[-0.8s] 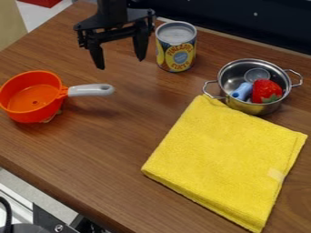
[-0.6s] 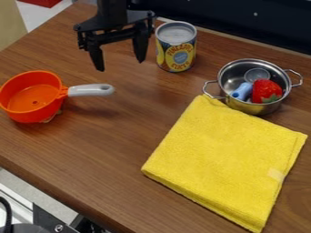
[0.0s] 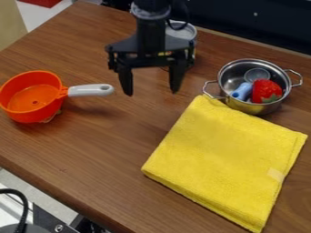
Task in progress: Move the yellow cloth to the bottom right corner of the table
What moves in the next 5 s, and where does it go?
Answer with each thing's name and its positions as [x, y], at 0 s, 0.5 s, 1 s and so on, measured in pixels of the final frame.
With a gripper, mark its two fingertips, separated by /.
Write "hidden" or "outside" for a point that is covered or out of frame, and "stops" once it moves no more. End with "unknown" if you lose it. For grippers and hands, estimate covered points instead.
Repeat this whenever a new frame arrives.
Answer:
yellow cloth: [227, 159] [227, 159] [227, 159] [225, 159] [204, 161] [172, 156] [136, 152] [112, 148] [103, 149] [100, 150] [100, 150]
black robot gripper: [129, 95]/[174, 93] [190, 123]/[227, 126] [224, 153]/[233, 154] [223, 154]/[231, 156] [201, 155]/[210, 157] [169, 151]/[177, 152] [134, 147]/[142, 149] [111, 142]/[120, 144] [102, 141]/[111, 142] [94, 121]/[119, 119] [90, 93]/[134, 89]

